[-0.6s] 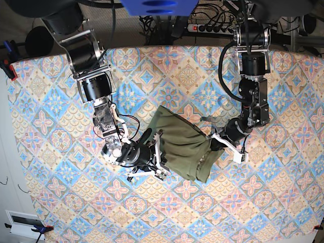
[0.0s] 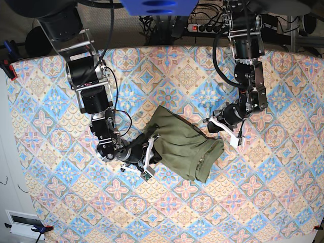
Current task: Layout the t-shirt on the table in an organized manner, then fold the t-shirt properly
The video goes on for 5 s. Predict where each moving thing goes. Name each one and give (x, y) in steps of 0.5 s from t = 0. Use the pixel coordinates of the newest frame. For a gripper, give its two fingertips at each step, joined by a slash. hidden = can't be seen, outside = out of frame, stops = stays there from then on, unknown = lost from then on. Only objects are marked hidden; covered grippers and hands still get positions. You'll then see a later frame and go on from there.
olive green t-shirt: (183, 144) (174, 145) (165, 146) (158, 147) (158, 147) (155, 148) (140, 149) (126, 150) (112, 150) (98, 150) (95, 150)
robot's left gripper: (209, 126)/(208, 126) (195, 142)/(194, 142) (169, 150)/(169, 150) (210, 148)/(210, 149) (246, 109)/(245, 109) (247, 107)/(247, 107) (247, 110)/(247, 110) stops
robot's right gripper: (157, 154)/(156, 155) (142, 132)/(141, 133) (122, 128)/(121, 129) (161, 126)/(160, 127) (181, 148)/(180, 149) (185, 141)/(184, 142) (165, 142)/(164, 143) (139, 143)/(138, 144) (119, 147)/(118, 147) (109, 152)/(108, 153) (94, 136)/(93, 136)

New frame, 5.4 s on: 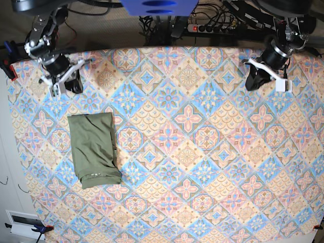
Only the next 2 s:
robot's left gripper: (248, 83)/(248, 83) (261, 34)/(261, 34) (240, 2)/(240, 2) (218, 6)/(218, 6) (200, 18)/(200, 18)
robot's right gripper: (81, 85)/(80, 85) (75, 38)/(73, 38) outside (119, 0)/outside (118, 16)/(117, 16)

